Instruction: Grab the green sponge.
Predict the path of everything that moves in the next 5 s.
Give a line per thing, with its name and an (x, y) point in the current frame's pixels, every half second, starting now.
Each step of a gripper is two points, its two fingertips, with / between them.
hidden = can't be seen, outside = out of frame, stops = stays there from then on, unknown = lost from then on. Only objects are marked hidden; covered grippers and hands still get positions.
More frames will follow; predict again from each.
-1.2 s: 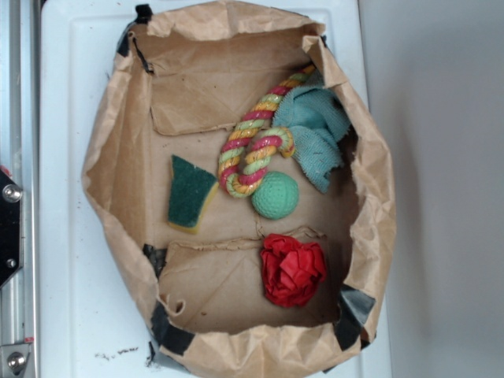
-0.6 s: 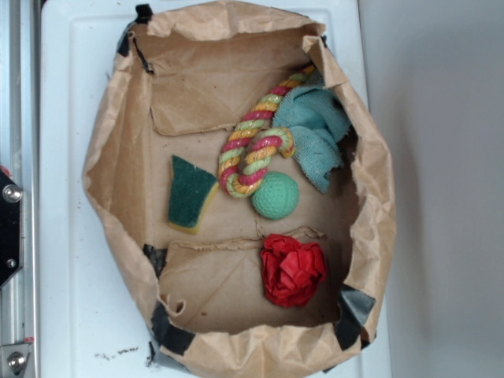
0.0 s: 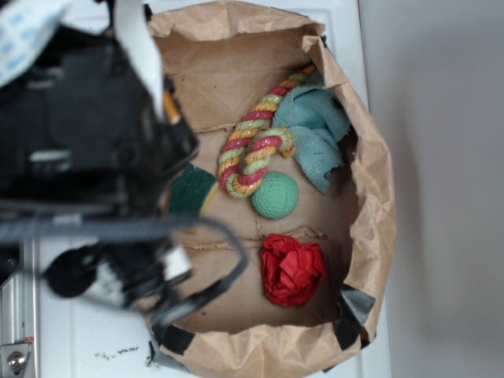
green and yellow sponge: (191, 193) (191, 193) (191, 193) (191, 193) hidden hidden hidden hidden hidden (172, 211) (200, 195)
black robot gripper: (130, 232)/(98, 134) (232, 193)/(193, 110) (236, 198)/(197, 117) (244, 210)/(205, 134) (242, 212)/(204, 141) (236, 213)/(200, 146) (218, 219)/(185, 155) (203, 222)/(176, 168) (203, 219)/(182, 179) (184, 228)/(166, 190) (216, 217)/(196, 174)

